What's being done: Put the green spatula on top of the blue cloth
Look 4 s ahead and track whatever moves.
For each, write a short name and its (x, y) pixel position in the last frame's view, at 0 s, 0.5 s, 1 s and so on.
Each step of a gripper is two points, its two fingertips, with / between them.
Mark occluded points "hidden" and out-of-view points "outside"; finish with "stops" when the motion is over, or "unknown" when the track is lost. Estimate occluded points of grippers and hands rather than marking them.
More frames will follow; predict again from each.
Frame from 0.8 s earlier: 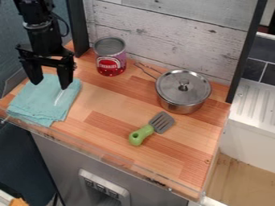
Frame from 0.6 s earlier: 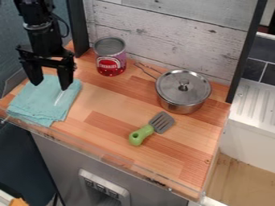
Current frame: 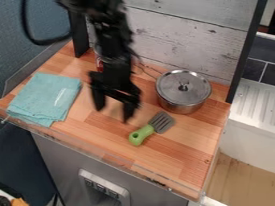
green-handled spatula: (152, 128) (155, 129) (155, 128) (119, 100) (66, 81) (45, 85) (34, 85) (41, 86) (47, 91)
blue folded cloth: (44, 99) (44, 99) (44, 99) (44, 99) (44, 99) (45, 100) (47, 102) stops
black robot gripper: (99, 110)/(126, 122) (137, 134)/(160, 152) (140, 136)/(154, 143) (104, 108)/(117, 115) (51, 89)/(64, 93) (29, 93)/(42, 97) (17, 92)/(30, 97) (25, 94)/(37, 98) (29, 99)/(47, 104)

